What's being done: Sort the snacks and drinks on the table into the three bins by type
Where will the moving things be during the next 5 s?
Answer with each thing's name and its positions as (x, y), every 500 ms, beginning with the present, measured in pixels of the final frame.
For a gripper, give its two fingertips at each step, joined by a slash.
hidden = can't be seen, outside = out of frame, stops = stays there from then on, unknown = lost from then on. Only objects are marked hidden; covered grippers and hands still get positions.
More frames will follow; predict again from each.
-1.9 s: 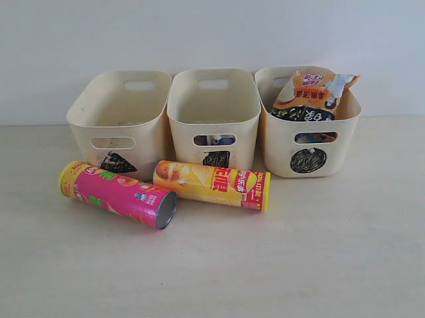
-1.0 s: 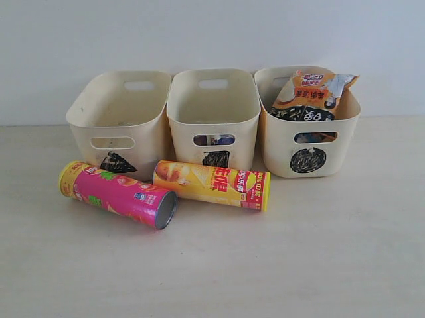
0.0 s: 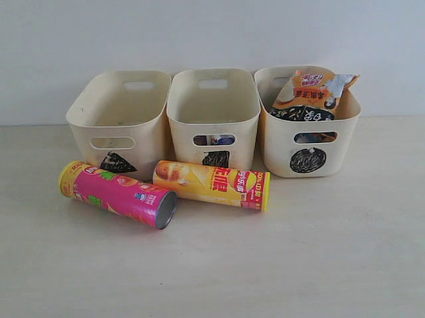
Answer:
pink chips can: (118, 194) (118, 194) (118, 194) (118, 194) (118, 194) (118, 194) (115, 196) (103, 201) (86, 201) (69, 194) (78, 118)
robot's left gripper: outside (78, 149)/(79, 151) (118, 152)/(111, 198) (125, 170)/(117, 214) (127, 169)/(118, 209) (122, 166)/(110, 207) (124, 178)/(108, 220) (129, 199)/(114, 237) (109, 212)/(97, 242) (101, 186)/(103, 217) (93, 110)/(118, 132)

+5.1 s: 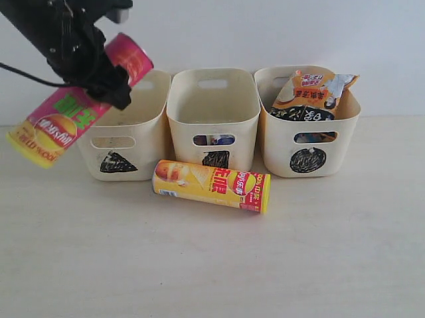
pink chips can: (81, 100) (97, 38) (118, 65) (123, 101) (128, 129) stops
yellow chips can: (212, 187) (212, 187) (212, 187) (212, 187) (212, 187) (212, 187) (212, 187) (212, 186) (212, 186) (210, 190) (188, 160)
robot's left gripper: (97, 87)/(124, 107) (102, 14)/(135, 26) (116, 51)/(146, 57) (111, 59)/(157, 69) (115, 80)/(117, 81) (223, 166)/(212, 211) (226, 165)/(220, 208) (226, 165)/(220, 208) (222, 167)/(217, 210) (212, 168)/(206, 211) (212, 195)/(207, 231)

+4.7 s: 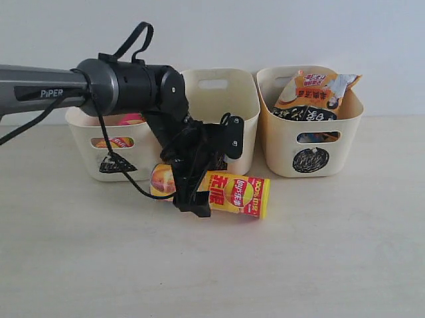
yellow chips can: (210, 191) (173, 138) (137, 85) (100, 32) (115, 61) (129, 89) (144, 118) stops
robot's left gripper: (213, 174)/(208, 217) (210, 202)/(205, 232) (195, 144)/(197, 177) (101, 27)/(134, 38) (114, 64)/(144, 70) (107, 56)/(125, 60) (61, 77)/(63, 78) outside outside outside outside

